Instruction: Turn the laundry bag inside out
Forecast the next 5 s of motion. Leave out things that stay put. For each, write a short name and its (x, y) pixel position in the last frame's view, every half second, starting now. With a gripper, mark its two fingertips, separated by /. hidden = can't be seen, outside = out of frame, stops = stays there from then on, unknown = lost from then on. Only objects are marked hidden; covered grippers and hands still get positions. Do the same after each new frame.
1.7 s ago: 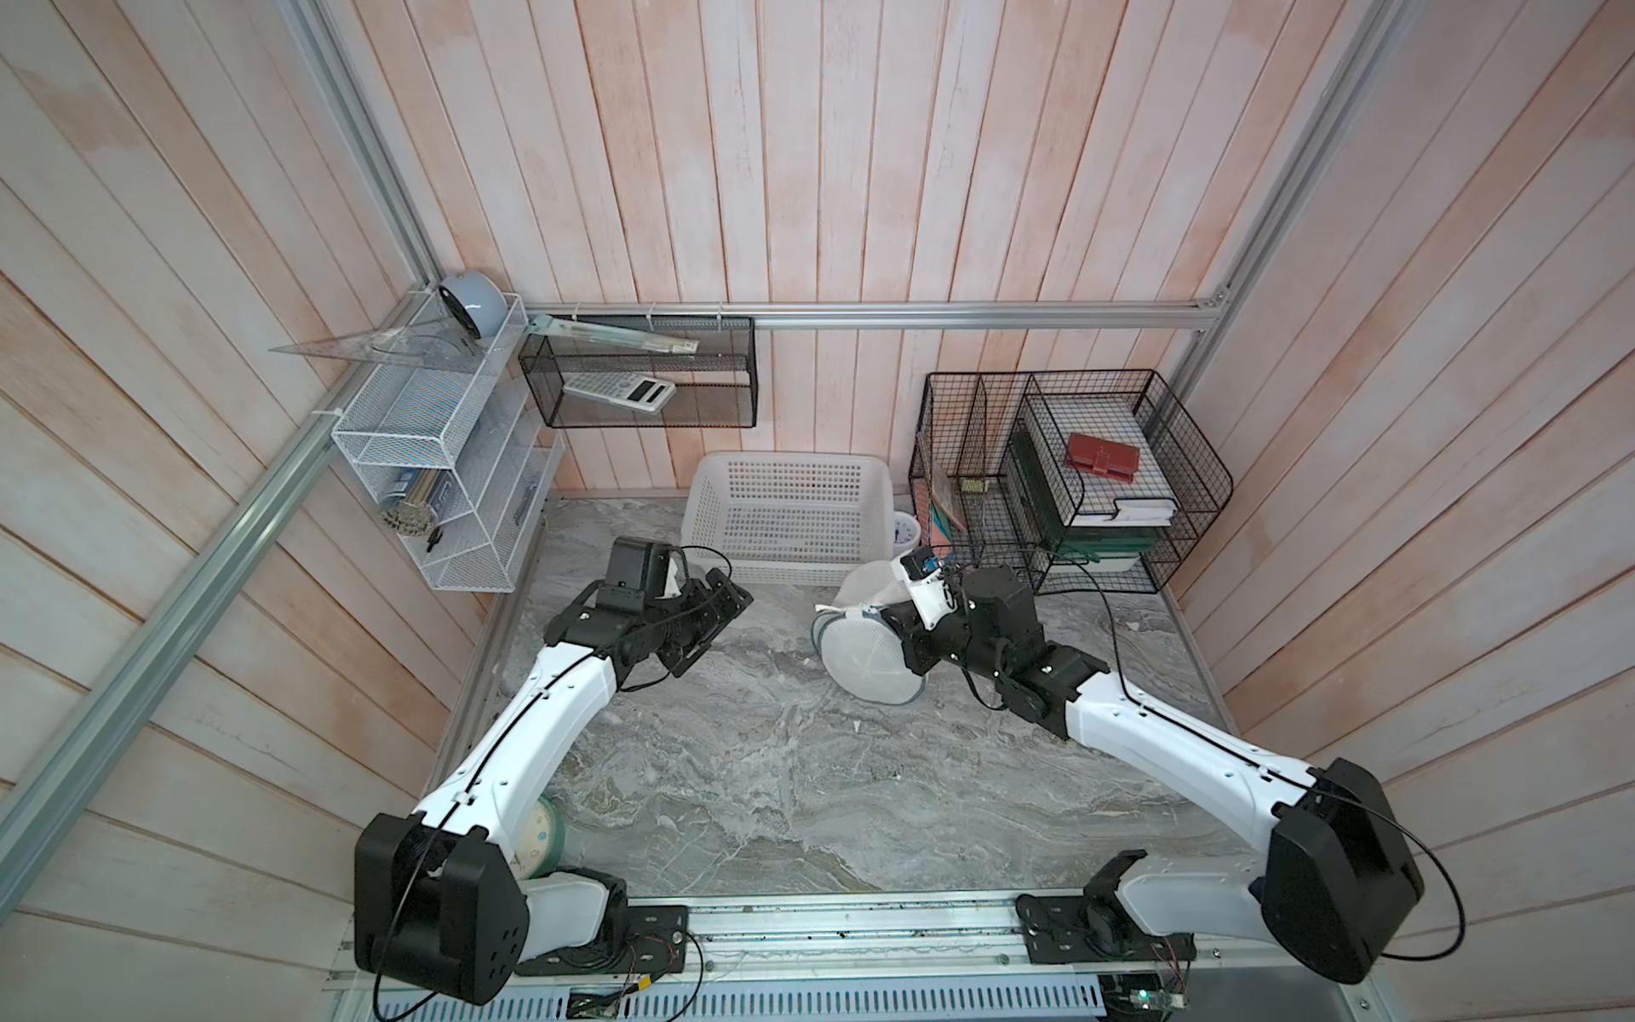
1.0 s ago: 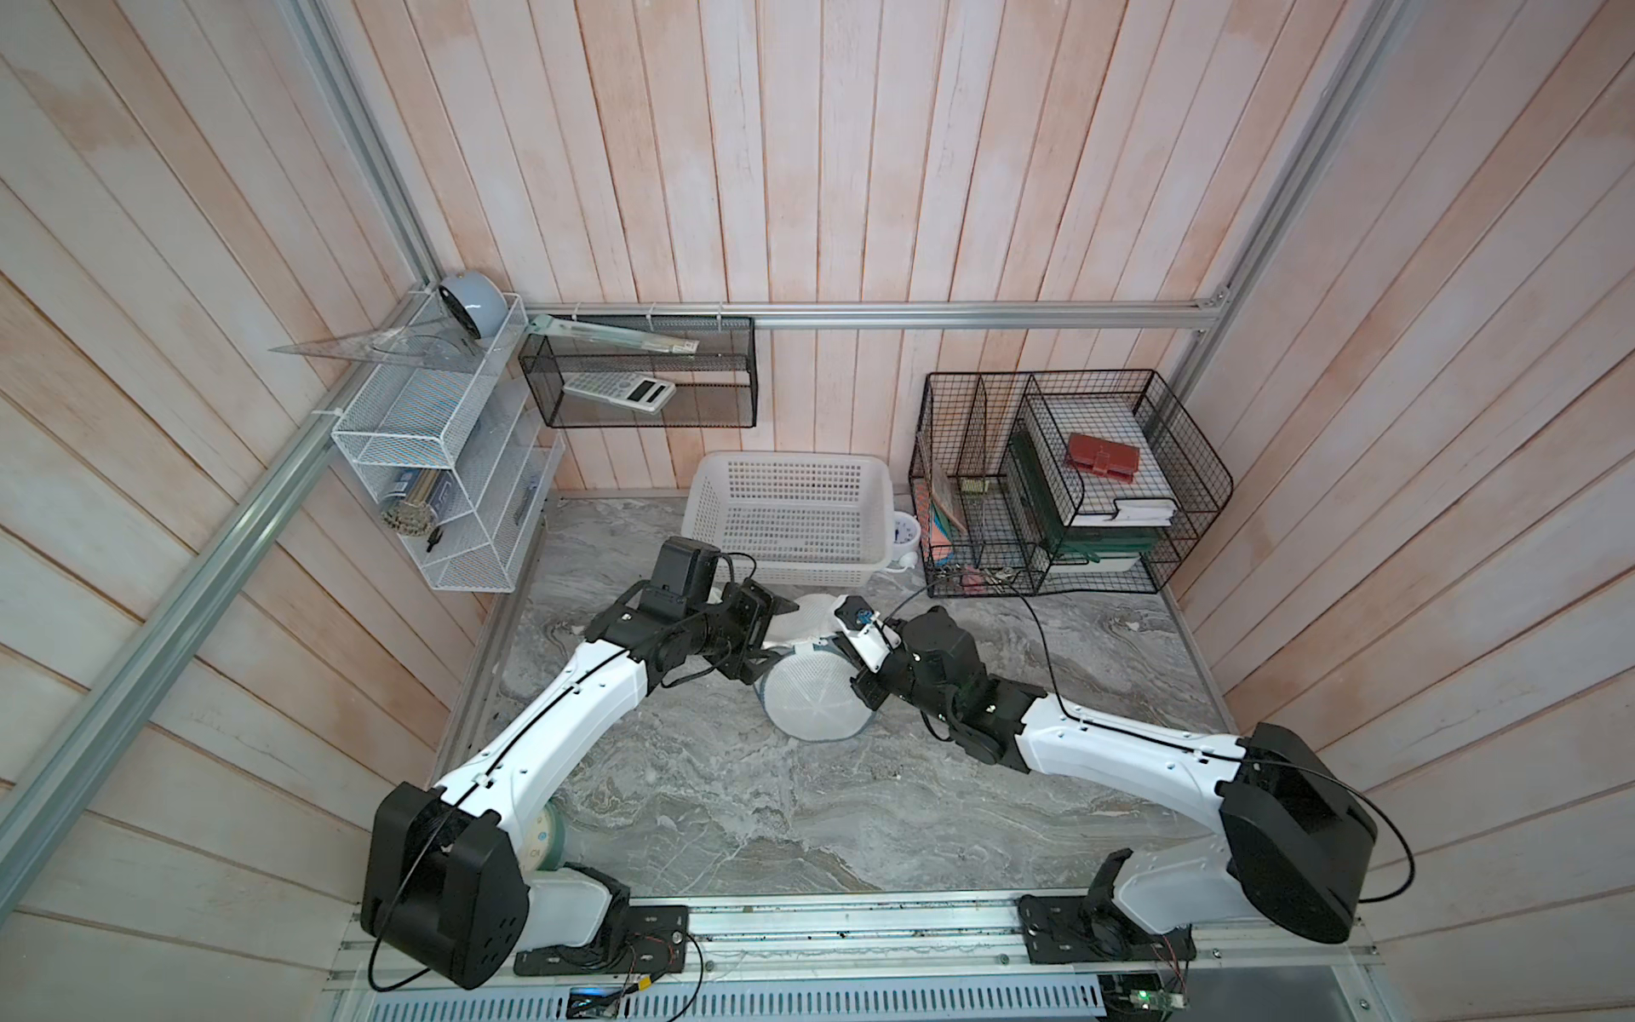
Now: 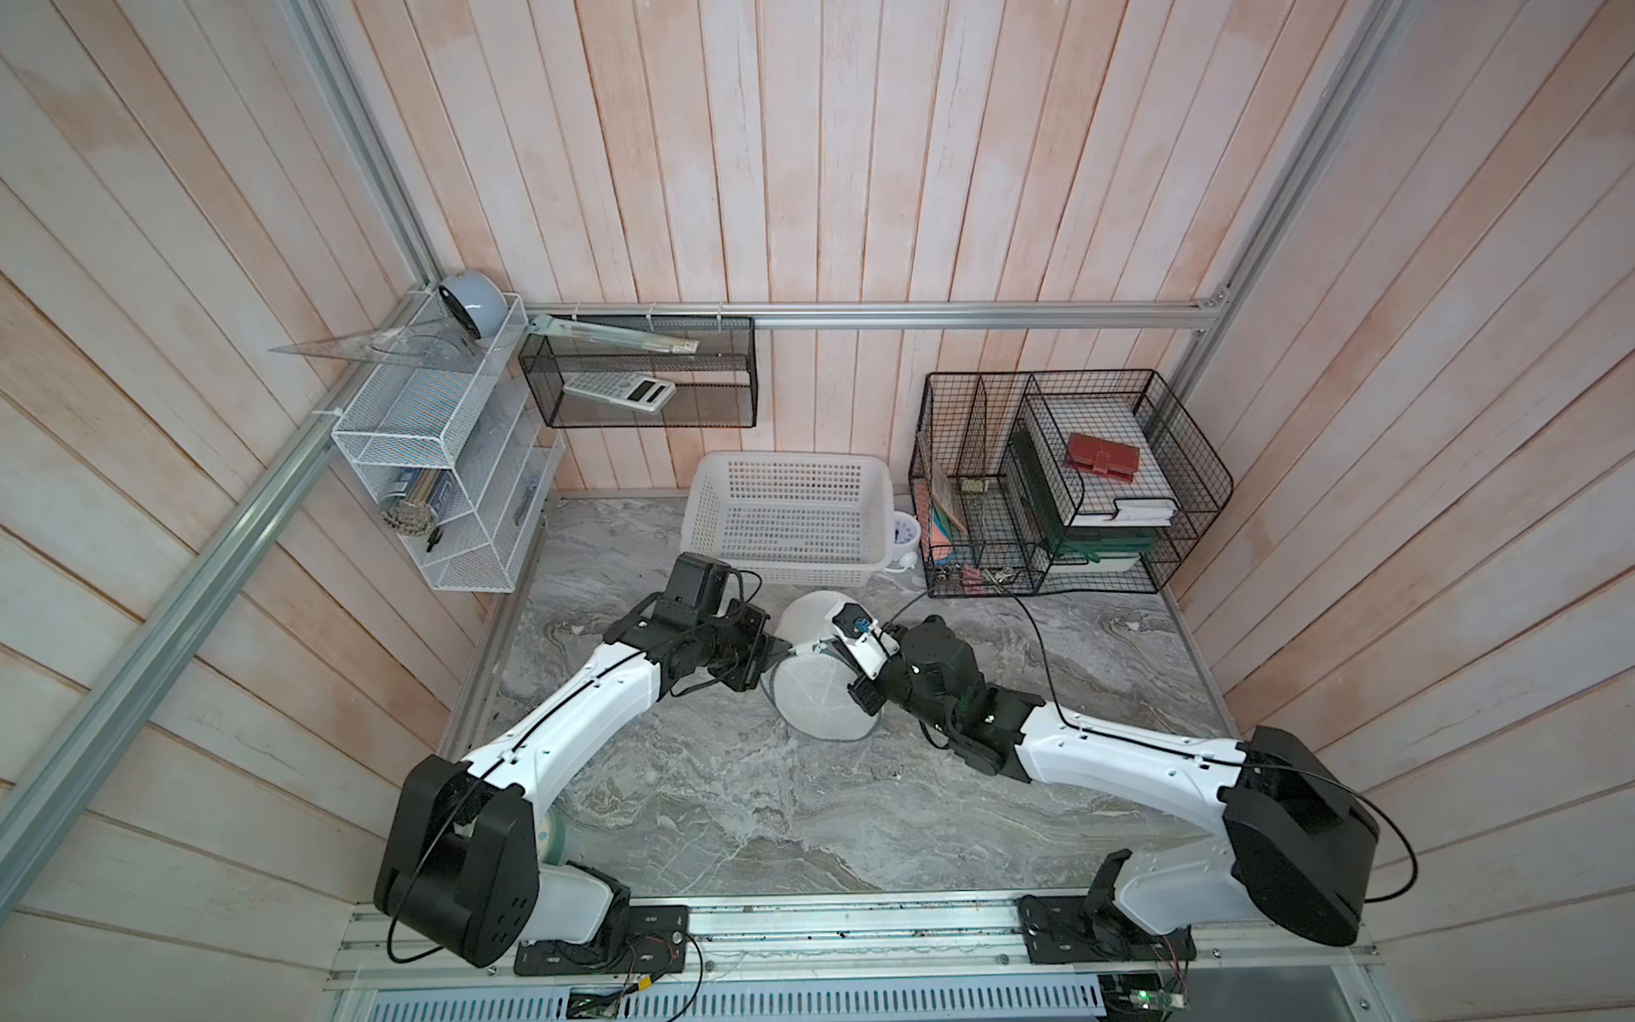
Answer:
white mesh laundry bag: (823, 667) (815, 661) (807, 652) (809, 649) (810, 647) (810, 646) (809, 646) stops
robot's right gripper: (833, 641)/(835, 640) (850, 638)/(871, 623) (820, 650)/(838, 644) (814, 656)/(831, 656) (820, 663)/(836, 665) (826, 655)/(827, 656) (832, 657)/(843, 659) (815, 653)/(827, 654) (809, 661)/(821, 662) (812, 664)/(814, 664) (821, 668)/(827, 668)

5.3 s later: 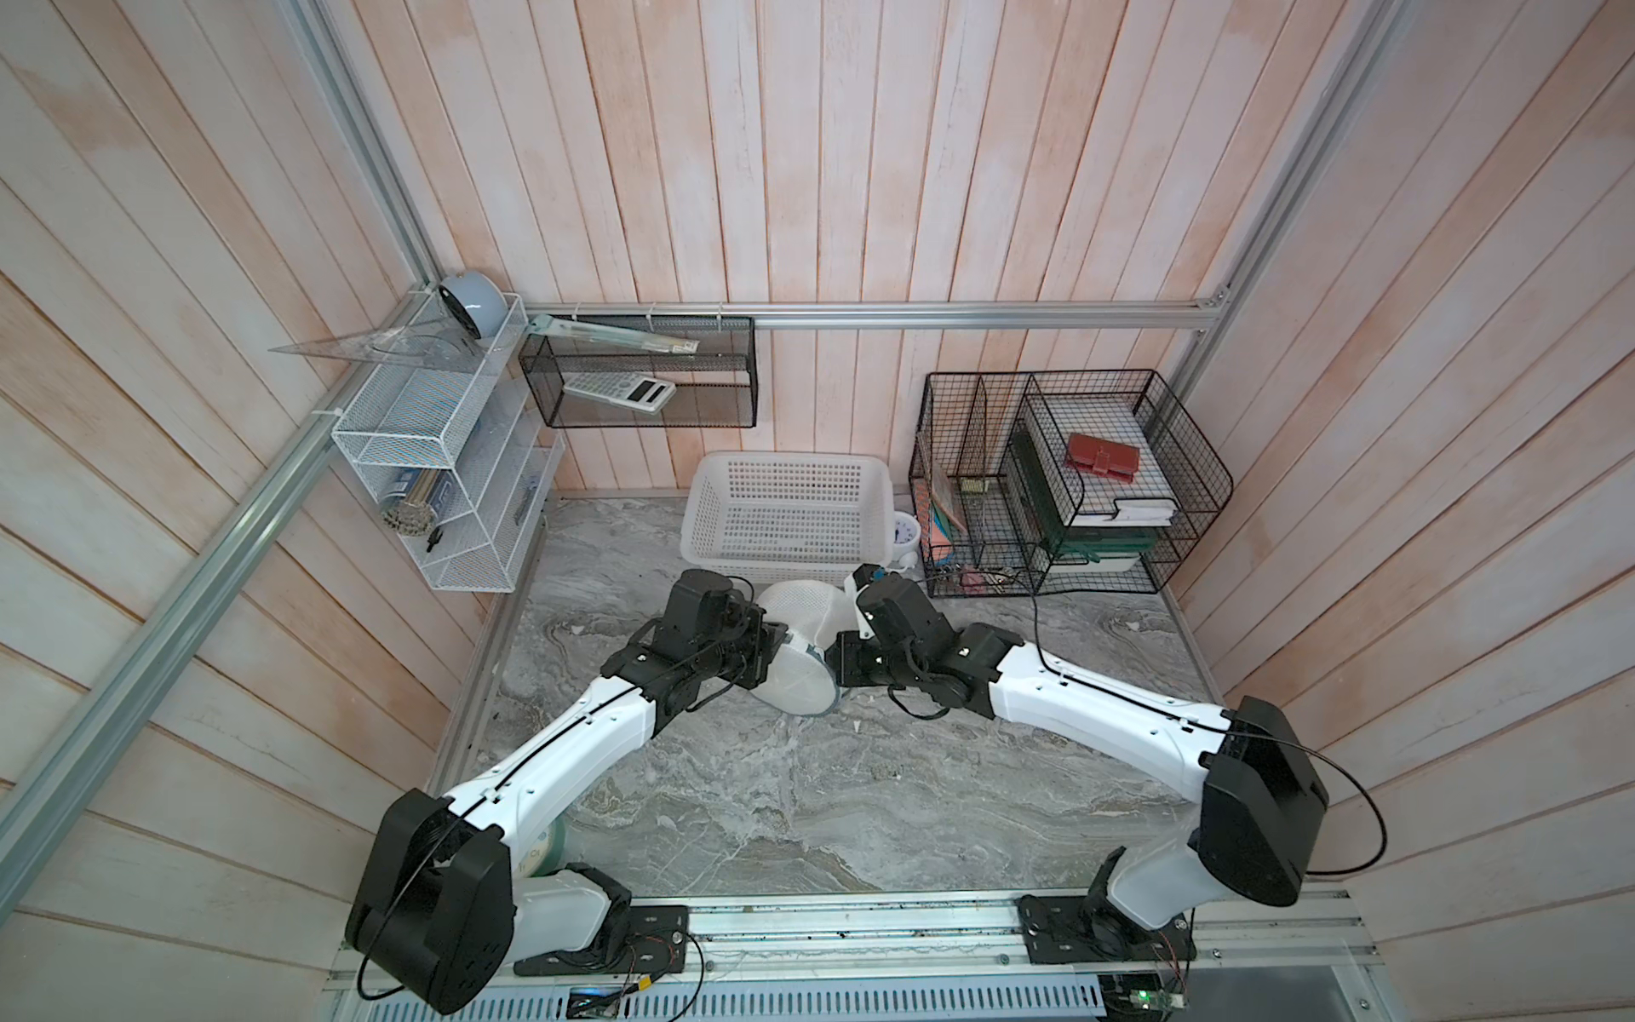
robot's left gripper: (785, 630)/(785, 628) (785, 630)/(785, 628) (785, 630)/(785, 628) (784, 630)/(785, 628) (785, 630)/(785, 628) (780, 631)/(780, 629) (750, 623)/(750, 622) (753, 645)/(759, 602) (785, 672)/(794, 627) (799, 702)/(804, 660) (795, 692)/(792, 649)
robot's right gripper: (825, 657)/(833, 657) (814, 657)/(830, 656) (813, 656)/(829, 657) (804, 653)/(816, 654) (804, 652)/(811, 653) (817, 652)/(818, 653) (853, 646)/(854, 647) (842, 615)/(844, 615) (820, 635)/(822, 635) (812, 630)/(814, 630) (806, 632)/(808, 632)

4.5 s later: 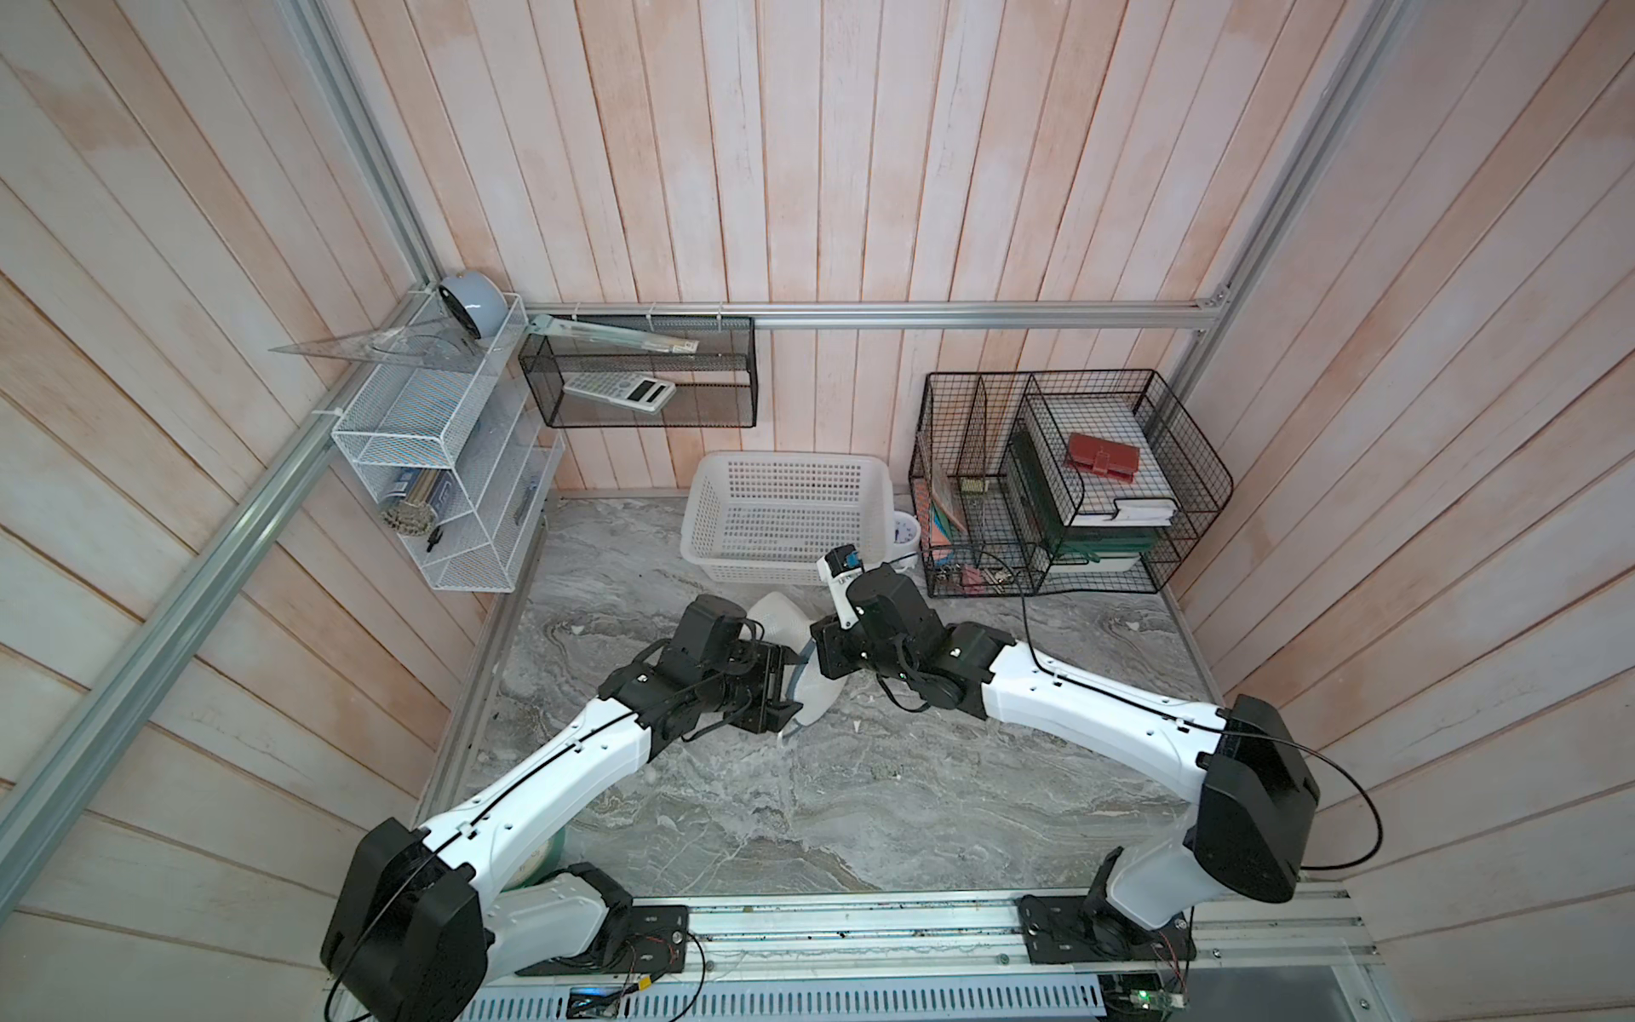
white mesh laundry bag: (794, 662) (794, 662) (794, 662) (792, 635) (837, 629) (853, 634) (850, 640) (838, 630) (843, 631) (855, 652) (854, 657)
robot's left gripper: (800, 704)/(805, 662) (794, 691)/(791, 647) (793, 682)/(790, 652) (774, 653)/(773, 650) (764, 670)/(757, 637) (823, 678)/(820, 636) (834, 681)/(833, 645) (834, 661)/(834, 659) (802, 665)/(800, 654) (827, 684)/(825, 643) (830, 657)/(832, 616)
robot's right gripper: (811, 630)/(813, 629) (806, 634)/(808, 633) (797, 645)/(799, 644) (824, 636)/(826, 636) (869, 621)/(871, 621) (845, 640)/(847, 640) (841, 641)/(842, 640) (855, 643)/(857, 642) (903, 632)/(904, 632) (863, 643)/(865, 643) (856, 649)/(857, 648)

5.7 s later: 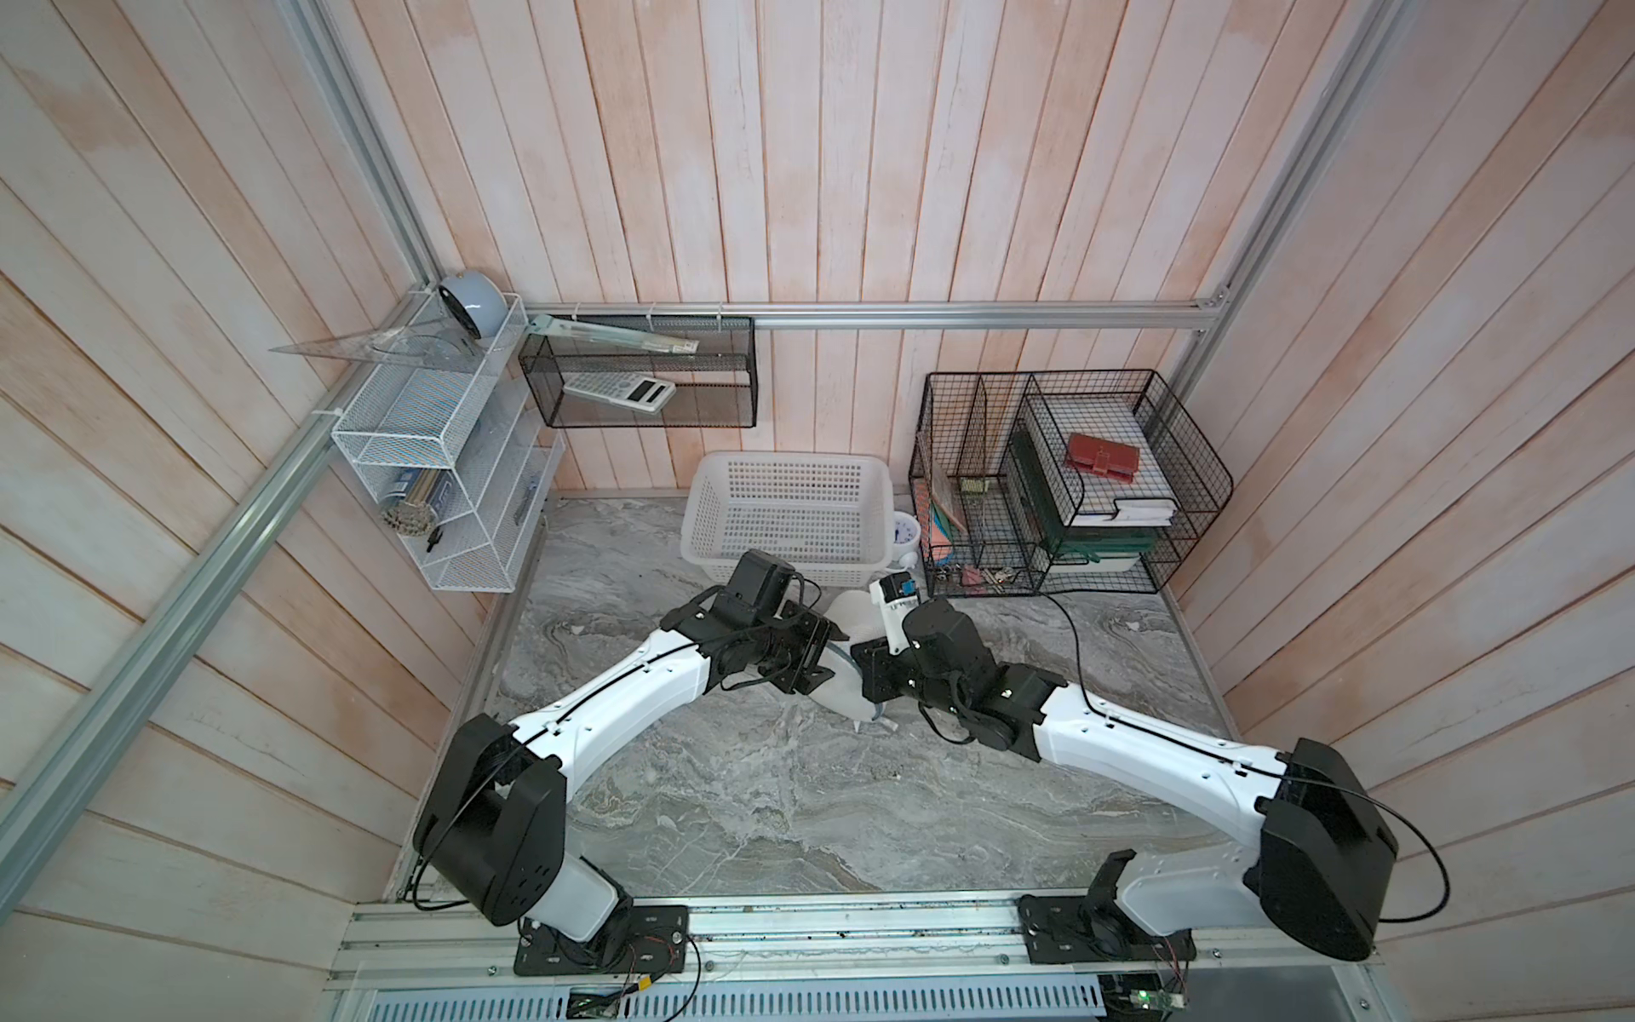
white mesh laundry bag: (853, 654) (846, 623) (863, 633) (869, 644) (871, 646) (869, 632) (867, 630) (867, 640) (856, 637) (895, 685) (896, 695)
robot's left gripper: (832, 672)/(847, 638) (833, 663)/(833, 660) (810, 659)/(810, 656) (816, 673)/(820, 638) (842, 667)/(847, 645) (842, 658)/(843, 655) (840, 654)/(840, 651) (789, 646)/(800, 593) (721, 641)/(748, 580) (712, 645)/(743, 587) (705, 646)/(739, 589)
robot's right gripper: (852, 650)/(854, 649) (858, 651)/(860, 651) (903, 637)/(905, 637) (876, 649)/(877, 648) (872, 645)/(874, 645) (894, 639)/(895, 639) (898, 641)/(900, 641) (895, 625)/(897, 625) (874, 588)/(876, 588) (902, 621)/(904, 621) (879, 629)/(921, 633)

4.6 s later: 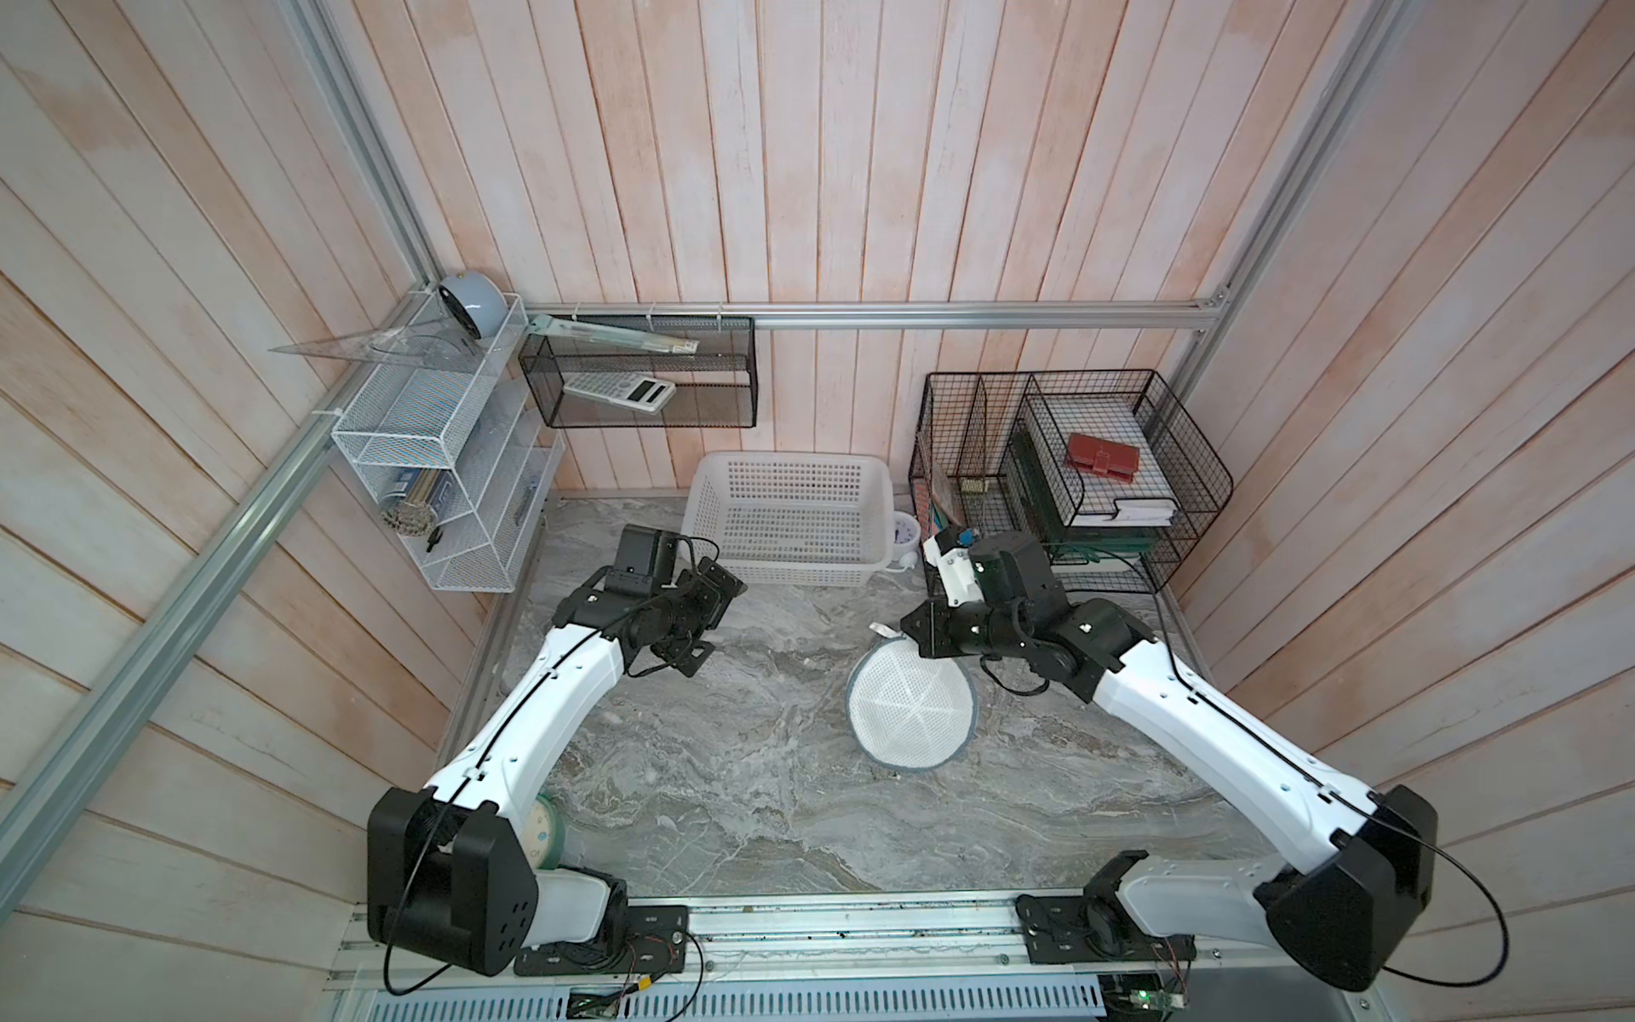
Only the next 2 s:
robot's left gripper: (713, 645)/(744, 587) (685, 645)/(720, 588) (544, 683)/(597, 638) (560, 652)/(621, 627) (573, 633)/(635, 614)
robot's right gripper: (903, 624)/(905, 624) (893, 606)/(944, 611) (1039, 628)/(1107, 640) (1050, 631)/(1114, 643) (1034, 625)/(1096, 633)

